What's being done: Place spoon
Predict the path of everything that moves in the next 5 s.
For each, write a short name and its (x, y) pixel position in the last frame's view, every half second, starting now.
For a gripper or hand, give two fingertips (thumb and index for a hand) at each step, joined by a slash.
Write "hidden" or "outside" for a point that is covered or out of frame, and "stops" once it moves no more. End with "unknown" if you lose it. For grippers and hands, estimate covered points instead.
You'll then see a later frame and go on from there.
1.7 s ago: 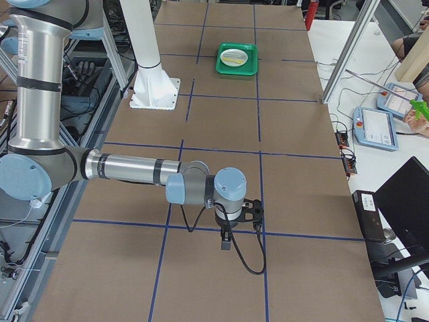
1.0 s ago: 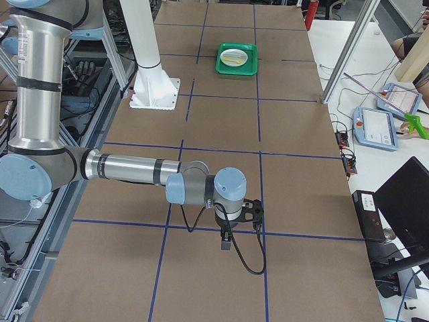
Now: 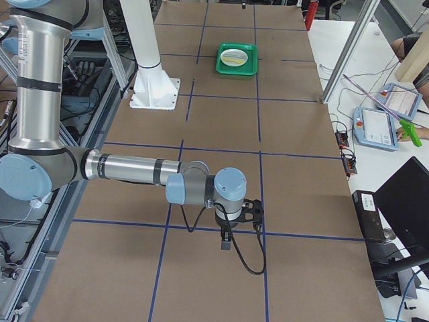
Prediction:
green-handled reacher tool: (387, 111) (387, 111) (387, 110) (387, 110) (388, 107) (388, 104) (388, 100) stops
human hand: (401, 129)/(395, 135) (401, 129)/(395, 135) (401, 129)/(395, 135) (401, 128)/(395, 135) (401, 127)/(395, 133) (401, 126)/(395, 131) (401, 124)/(395, 130) (402, 123)/(395, 129) (402, 122)/(395, 127) (401, 121)/(395, 126) (401, 120)/(394, 124)
robot's left gripper: (242, 7)/(242, 12) (239, 33)/(241, 40) (234, 51)/(235, 57) (232, 58)/(232, 64) (231, 60)/(232, 65) (231, 61)/(231, 65) (231, 63)/(232, 64) (232, 59)/(232, 60) (232, 56)/(232, 57) (233, 61)/(233, 62) (230, 69)/(231, 70)

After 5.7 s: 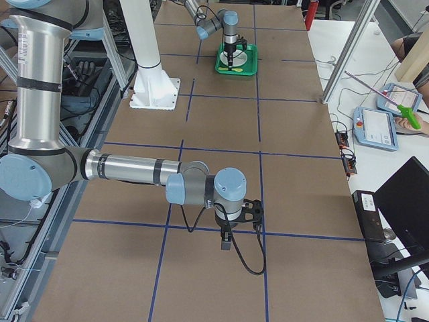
green-handled reacher tool: (387, 100) (389, 102) (390, 104) (386, 107) stops
robot's left gripper: (228, 72)/(229, 73) (230, 67)/(231, 71) (238, 47)/(238, 53) (249, 21)/(249, 29) outside/(251, 7) outside outside outside outside outside/(233, 0) outside/(233, 1)

